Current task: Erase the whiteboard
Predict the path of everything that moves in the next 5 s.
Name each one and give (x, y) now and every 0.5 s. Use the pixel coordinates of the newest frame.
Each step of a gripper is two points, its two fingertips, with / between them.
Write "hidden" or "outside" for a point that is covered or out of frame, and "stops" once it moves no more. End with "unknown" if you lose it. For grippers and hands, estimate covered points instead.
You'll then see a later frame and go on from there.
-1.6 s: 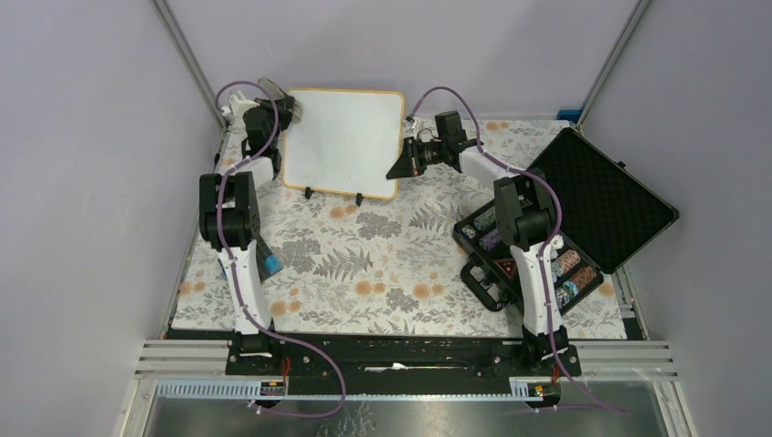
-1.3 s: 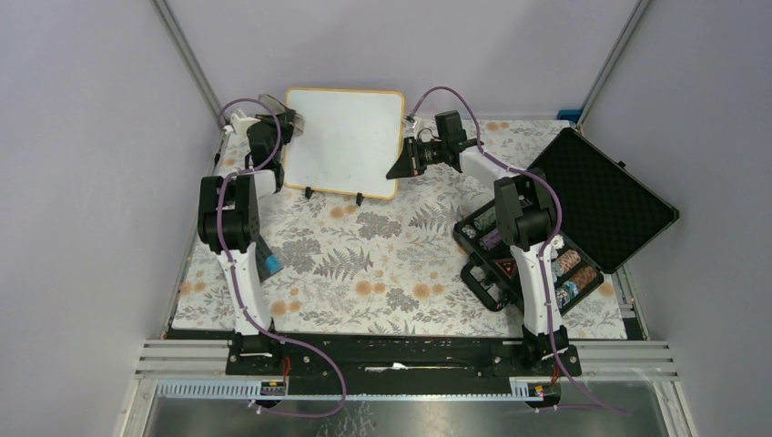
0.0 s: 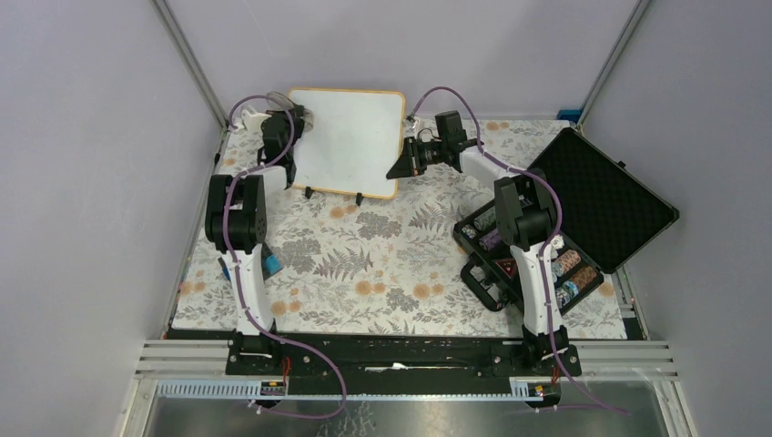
grey eraser pad: (291, 111) (299, 93) (316, 94) (302, 108) (313, 134) (344, 162) (364, 162) (341, 154) (330, 175) (329, 218) (326, 245)
robot's left gripper: (302, 109)/(302, 108) (306, 95)/(306, 94) (342, 91)/(342, 90) (302, 111)/(302, 111) (304, 113)/(305, 113) (352, 161)/(353, 160) (373, 158)/(374, 157) (363, 149)/(364, 149) (339, 172)/(340, 172) (341, 234)/(342, 234) (320, 245)/(322, 244)
robot's right gripper: (388, 179)/(388, 179) (388, 179)/(388, 179) (390, 179)/(390, 179) (387, 179)/(387, 178) (387, 179)/(387, 179) (389, 180)/(390, 180) (390, 179)/(390, 179) (385, 180)/(385, 180) (389, 184)/(389, 184) (389, 210)/(392, 208) (395, 209)/(402, 203)

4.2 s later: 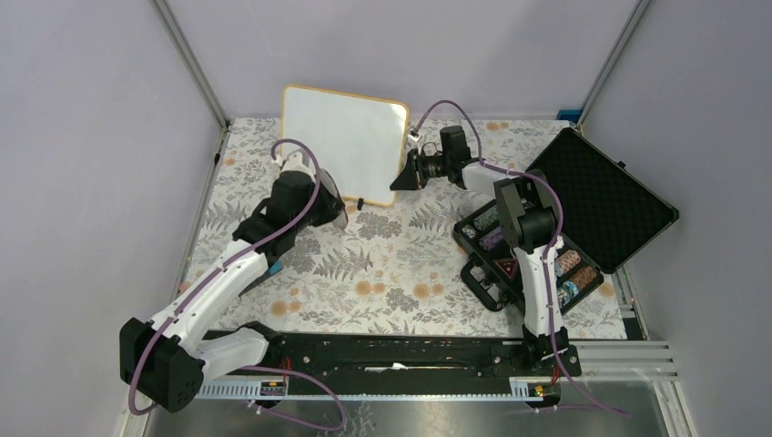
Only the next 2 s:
grey eraser pad: (332, 199) (328, 230) (326, 245) stops
robot's left gripper: (342, 204)/(343, 203) (334, 238)/(335, 238) (307, 251)/(327, 238) (281, 202)/(312, 186) (233, 166)/(267, 165)
robot's right gripper: (390, 188)/(391, 187) (389, 215)/(394, 211) (408, 204)/(421, 198) (459, 187)/(489, 183) (544, 187)/(584, 179)

